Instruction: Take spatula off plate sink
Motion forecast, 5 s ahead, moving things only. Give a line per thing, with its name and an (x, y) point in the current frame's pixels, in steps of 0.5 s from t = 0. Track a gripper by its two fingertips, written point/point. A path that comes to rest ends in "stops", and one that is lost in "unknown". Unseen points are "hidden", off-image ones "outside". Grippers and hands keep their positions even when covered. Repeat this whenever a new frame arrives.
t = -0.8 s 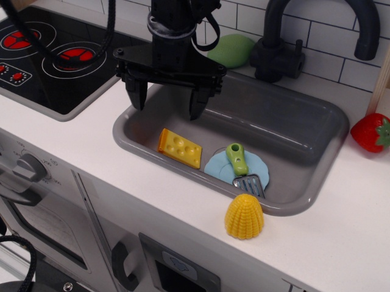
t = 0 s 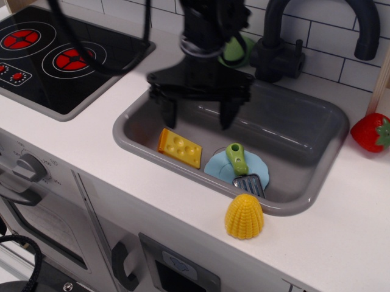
green-handled toy spatula: (244, 173) (244, 173) (245, 173) (246, 173) (247, 172) (248, 170) (247, 161) (263, 151) (280, 146) (281, 140) (281, 135)
black robot gripper: (171, 128)/(225, 129) (196, 141)/(247, 138) (215, 153)/(259, 147) (224, 162)/(258, 157) (233, 171)/(257, 167) (233, 169)/(254, 166) (232, 158)/(253, 155) (249, 147)/(270, 143) (265, 143)/(285, 138) (267, 141)/(283, 132) (269, 139)/(282, 128)

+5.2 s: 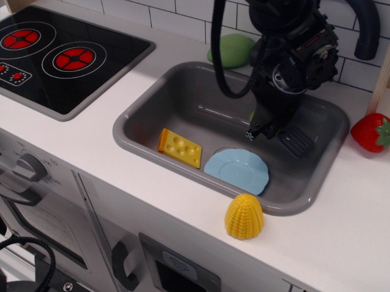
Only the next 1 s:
green-handled toy spatula: (282, 133) (277, 147) (277, 145)
black robot gripper: (269, 138)/(281, 126) (263, 147)/(280, 131) (255, 152)/(289, 127)

